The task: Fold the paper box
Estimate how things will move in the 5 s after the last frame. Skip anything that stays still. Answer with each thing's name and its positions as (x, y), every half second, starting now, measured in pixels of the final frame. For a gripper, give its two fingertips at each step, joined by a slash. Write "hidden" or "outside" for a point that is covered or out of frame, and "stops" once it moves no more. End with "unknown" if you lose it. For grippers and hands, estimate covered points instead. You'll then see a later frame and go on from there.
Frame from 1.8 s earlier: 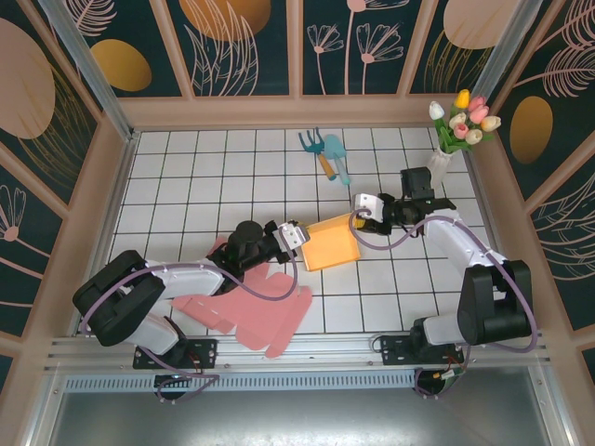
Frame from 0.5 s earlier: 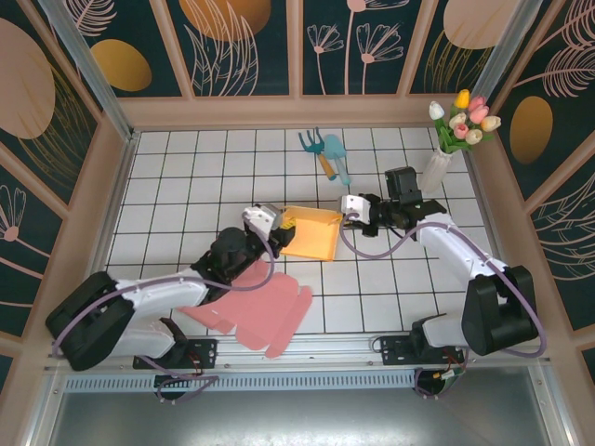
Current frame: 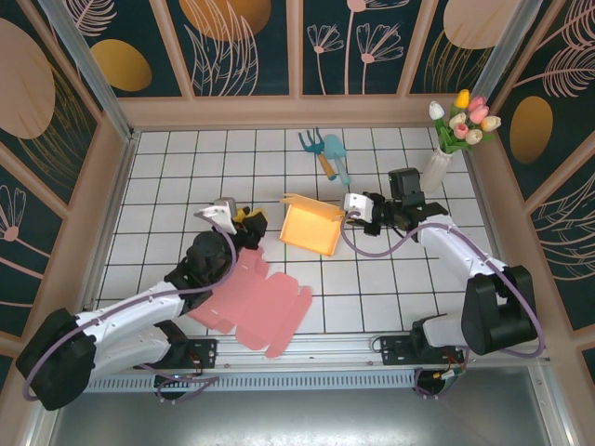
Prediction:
robot's left gripper: (249, 208)/(262, 209) (270, 192)/(272, 192) (284, 203)/(286, 203) (292, 214)/(293, 214) (278, 216)/(282, 216) (257, 223)/(261, 223) (258, 206)/(263, 206) (279, 214)/(283, 215) stops
robot's right gripper: (344, 216)/(344, 214) (344, 215)/(344, 214) (344, 215)/(344, 213) (339, 221)/(339, 219) (335, 220)/(335, 219) (335, 222)/(334, 217) (335, 231)/(333, 222) (337, 239)/(335, 227) (339, 246)/(338, 228) (326, 223)/(338, 211) (336, 229)/(350, 229)

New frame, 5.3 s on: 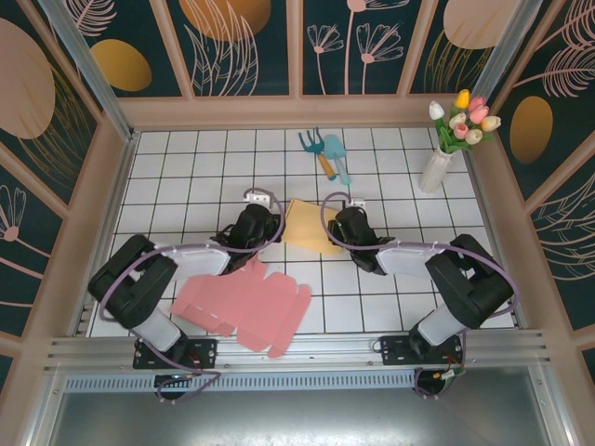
robot's left gripper: (271, 216)/(280, 216) (272, 213)/(285, 210) (263, 230)/(276, 224) (256, 223)/(271, 218) (266, 222)/(292, 216) (269, 225)/(300, 222) (275, 229)/(300, 225) (276, 232)/(300, 226) (278, 231)/(299, 226) stops

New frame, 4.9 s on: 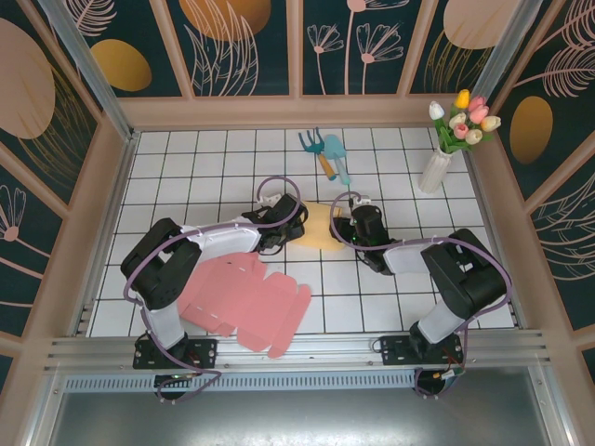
robot's left gripper: (281, 231)/(296, 226) (282, 231)/(296, 225) (286, 229)/(297, 224) (287, 228)/(298, 224) (288, 228)/(298, 224) (287, 227)/(297, 223) (287, 226)/(297, 222) (288, 226)/(297, 222) stops
robot's right gripper: (334, 221)/(347, 221) (338, 225)/(350, 226) (341, 225)/(353, 227) (339, 232)/(351, 234) (334, 236)/(345, 238) stops

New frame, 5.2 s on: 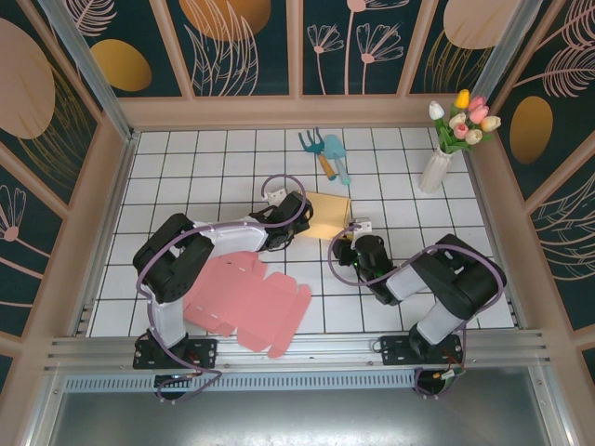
yellow paper box: (321, 216) (322, 215) (322, 214) (322, 211) (322, 210) (321, 208) (321, 207) (320, 207) stops
robot's right gripper: (337, 238)/(345, 237) (338, 238)/(343, 238) (338, 238)/(343, 238) (340, 234)/(346, 234) (342, 230)/(350, 230) (342, 227)/(352, 228) (335, 227)/(345, 228) (335, 227)/(343, 228) (339, 224)/(345, 224) (340, 220)/(346, 220) (341, 220)/(349, 221)

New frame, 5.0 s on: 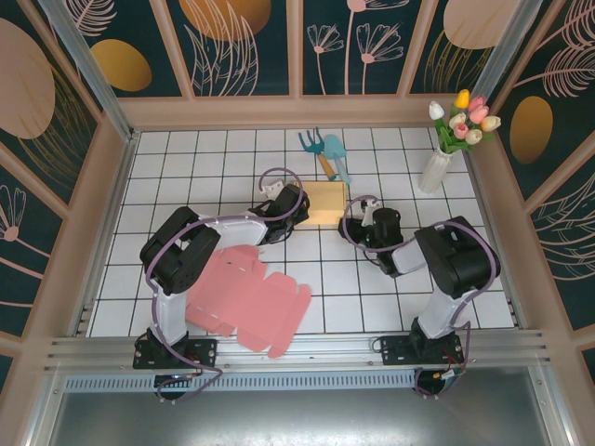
robot's left gripper: (291, 212)/(298, 209) (291, 212)/(298, 208) (291, 211)/(298, 208) (290, 210)/(297, 206) (290, 209)/(297, 206) (291, 209)/(296, 206) (290, 217)/(297, 214) (283, 226)/(291, 222) (275, 185)/(293, 181) (288, 161)/(305, 164) (295, 176)/(309, 178)

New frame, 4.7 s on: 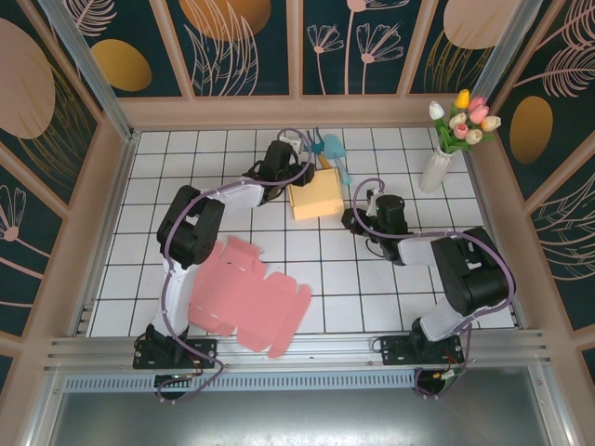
yellow paper box: (315, 194) (312, 203) (310, 212) (307, 221) (311, 223) (310, 224) (307, 227) stops
robot's left gripper: (294, 165)/(309, 167) (296, 178)/(308, 180) (297, 187)/(307, 189) (285, 190)/(304, 191) (263, 211)/(285, 205) (274, 226)/(293, 221) (274, 231)/(295, 226) (270, 225)/(297, 212) (276, 234)/(300, 222) (279, 241)/(302, 229) (280, 242)/(301, 227)
robot's right gripper: (344, 214)/(351, 216) (346, 195)/(357, 197) (341, 196)/(352, 198) (331, 222)/(341, 223) (335, 216)/(347, 218) (332, 215)/(343, 217) (328, 227)/(337, 228) stops

